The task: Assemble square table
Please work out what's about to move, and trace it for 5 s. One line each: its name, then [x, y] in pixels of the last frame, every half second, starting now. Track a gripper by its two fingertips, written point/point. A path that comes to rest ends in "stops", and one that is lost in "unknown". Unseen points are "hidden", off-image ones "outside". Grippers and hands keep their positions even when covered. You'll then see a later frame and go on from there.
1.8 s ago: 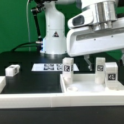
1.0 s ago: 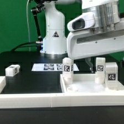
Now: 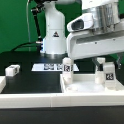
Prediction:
gripper: [104, 70]/[115, 69] [104, 69]/[113, 69] [105, 68]/[111, 70] [110, 67]/[112, 70] [111, 67]/[111, 70] [109, 66]/[115, 72] [105, 67]/[120, 71] [102, 69]/outside [101, 71]/outside [106, 70]/[117, 70] [105, 70]/[115, 71]

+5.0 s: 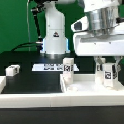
white table leg: [110, 75] [111, 76] [113, 76] [112, 76] stops
gripper: [105, 70]/[115, 71] [107, 70]/[113, 72] [111, 69]/[113, 72] [111, 69]/[112, 72] [108, 68]/[118, 73] [103, 68]/[122, 72] [100, 69]/[123, 70] [98, 70]/[122, 69] [104, 70]/[115, 69] [105, 69]/[115, 70] [110, 69]/[117, 71]

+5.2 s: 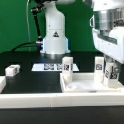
gripper: [111, 68]/[116, 71] [110, 67]/[117, 73] [105, 66]/[122, 72] [104, 67]/outside [103, 69]/outside [102, 70]/[120, 69] [105, 70]/[115, 69] [106, 69]/[116, 70] [108, 68]/[116, 71] [108, 68]/[116, 71] [102, 68]/[122, 72]

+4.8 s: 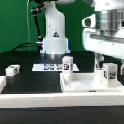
gripper: [104, 67]/[120, 72] [101, 68]/[123, 71] [101, 70]/[123, 70] [101, 72]/[123, 69] [106, 71]/[116, 70] [105, 70]/[115, 71] [107, 70]/[116, 72] [108, 70]/[115, 73] [103, 69]/[121, 73] [100, 70]/[123, 71] [100, 72]/[123, 69]

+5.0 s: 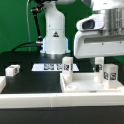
gripper: [100, 72]/[123, 69] [102, 72]/[123, 69] [107, 71]/[116, 70] [106, 71]/[116, 71] [106, 70]/[115, 72] [106, 70]/[113, 72] [103, 70]/[122, 74] [100, 71]/[123, 73] [103, 72]/outside [103, 74]/[123, 70] [106, 73]/[117, 71]

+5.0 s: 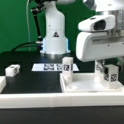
white table leg: [111, 77] [111, 77] [111, 77] [111, 77] [111, 77] [111, 77] [111, 77] [111, 77] [109, 77] [105, 78] [101, 78]
white square tabletop: [91, 85] [91, 85] [91, 85] [91, 86] [92, 86] [92, 86] [92, 86] [92, 86] [89, 85] [85, 84] [82, 83]
white table leg: [68, 68] [68, 68] [68, 68] [68, 68] [68, 68] [68, 68] [68, 68] [68, 68] [68, 67] [68, 66] [68, 65]
gripper: [106, 73]/[117, 71] [107, 72]/[117, 72] [106, 72]/[116, 73] [108, 71]/[115, 73] [108, 71]/[115, 74] [102, 71]/[122, 75] [102, 73]/outside [101, 74]/outside [105, 73]/[118, 71] [104, 72]/[115, 72] [97, 71]/[107, 73]

